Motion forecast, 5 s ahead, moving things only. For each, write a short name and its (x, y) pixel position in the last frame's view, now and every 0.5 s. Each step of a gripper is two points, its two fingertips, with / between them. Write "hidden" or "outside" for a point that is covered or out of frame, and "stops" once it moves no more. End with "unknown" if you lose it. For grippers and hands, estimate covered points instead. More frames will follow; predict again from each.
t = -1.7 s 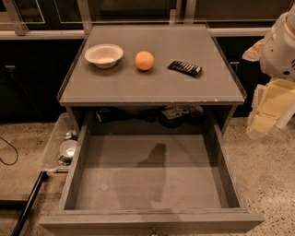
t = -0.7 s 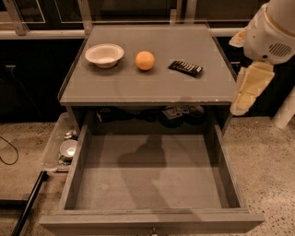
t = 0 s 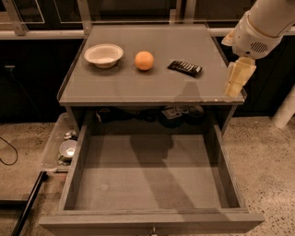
robot gripper with yellow fingers: (229, 98)/(222, 42) (222, 93)/(222, 39) (213, 85)/(220, 41) (207, 78)/(218, 42) (206, 77)/(217, 40) (197, 74)/(210, 40) (191, 73)/(206, 41) (187, 73)/(205, 41) (186, 73)/(206, 42) (185, 73)/(206, 44) (185, 72)/(206, 45)

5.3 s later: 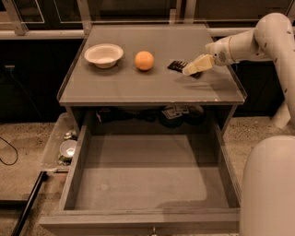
black snack bar: (185, 69) (185, 69) (185, 69) (185, 69) (185, 69) (186, 67) (187, 65) (185, 64) (183, 62) (182, 60) (190, 59)
robot gripper with yellow fingers: (184, 72)/(206, 47) (185, 75)/(207, 50) (184, 79)/(206, 54) (184, 78)/(205, 55) (184, 75)/(201, 57) (186, 71)/(196, 59) (188, 69)/(193, 61) (186, 67)/(191, 59) (185, 66)/(189, 58) (185, 63)/(189, 54) (195, 62)/(199, 52)

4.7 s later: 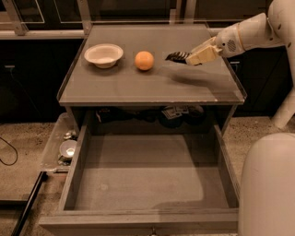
black snack bar: (183, 59) (193, 60) (204, 66) (210, 81) (210, 109) (208, 112) (197, 134) (182, 151) (176, 157) (173, 161) (172, 163)
robot gripper with yellow fingers: (187, 62)/(191, 52) (198, 63)/(202, 52) (210, 69)/(214, 58) (217, 86)/(223, 73) (215, 115)/(222, 103) (212, 117)/(219, 105) (198, 139)/(205, 127) (184, 156)/(190, 143) (177, 162)/(183, 149) (174, 165)/(179, 153) (173, 168)/(178, 154)

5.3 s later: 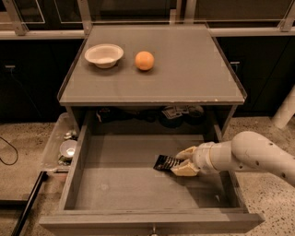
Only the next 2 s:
robot gripper with yellow fingers: (172, 170)/(177, 156) (171, 180)/(183, 147) (177, 184)/(191, 134) (188, 177)/(199, 118) (206, 161)/(212, 96)

